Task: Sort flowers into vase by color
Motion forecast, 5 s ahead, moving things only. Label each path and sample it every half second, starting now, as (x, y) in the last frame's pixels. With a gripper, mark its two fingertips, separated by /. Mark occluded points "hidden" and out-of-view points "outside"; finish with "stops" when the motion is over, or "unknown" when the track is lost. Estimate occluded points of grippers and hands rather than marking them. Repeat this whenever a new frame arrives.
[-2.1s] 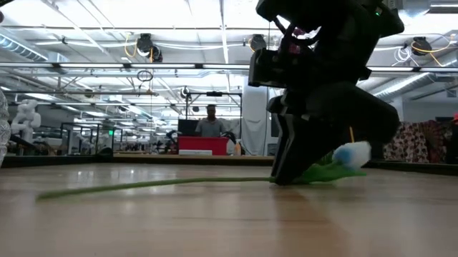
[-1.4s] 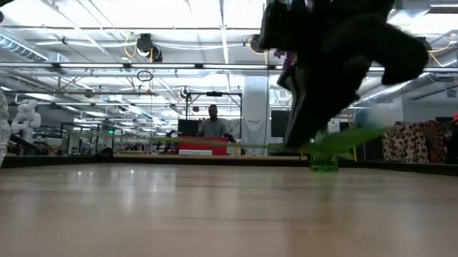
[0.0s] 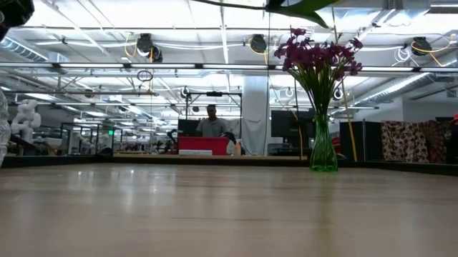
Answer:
white and blue tulip with green stem: (265, 7) (251, 16) (238, 24) (220, 21) (223, 21) (230, 26) (230, 26) (230, 26) (228, 24) stops
robot's left gripper: (16, 11)/outside outside outside outside outside (150, 2)/(147, 2) (148, 7)/(144, 8) stops
robot's right gripper: (272, 11)/(272, 11) (253, 14)/(253, 14) (239, 26)/(239, 26) (223, 22)/(223, 22) (223, 23)/(223, 23) (229, 28)/(229, 28) (229, 27)/(229, 27) (229, 27)/(229, 27) (228, 26)/(228, 26) stops

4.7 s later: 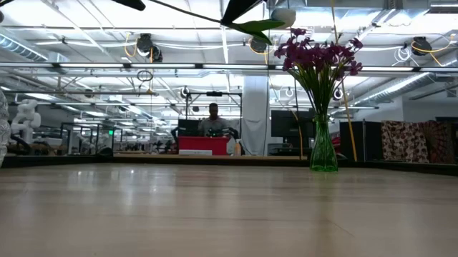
white and blue tulip with green stem: (228, 24) (228, 24) (228, 24) (228, 24) (224, 19) (209, 1) hidden hidden hidden hidden hidden
robot's left gripper: (145, 9)/(145, 9) (146, 9)/(144, 9) (147, 7)/(146, 7) (148, 6)/(146, 6) (146, 7)/(146, 7) outside outside outside outside outside outside
robot's right gripper: (226, 24)/(226, 24) (226, 24)/(226, 24) (226, 24)/(226, 24) (226, 24)/(226, 24) (225, 21)/(226, 21) outside outside outside outside outside outside

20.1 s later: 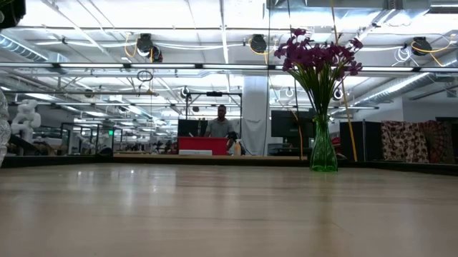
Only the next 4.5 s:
robot's left gripper: outside outside outside outside outside (134, 0)/outside (133, 30)/(130, 26) (123, 43)/(118, 38) (110, 49)/(103, 45) (113, 48)/(106, 45)
robot's right gripper: outside outside outside outside (294, 4)/(294, 4) (290, 41)/(290, 42) (337, 52)/(337, 52) (362, 78)/(362, 78) (369, 86)/(369, 86) (373, 92)/(373, 92)

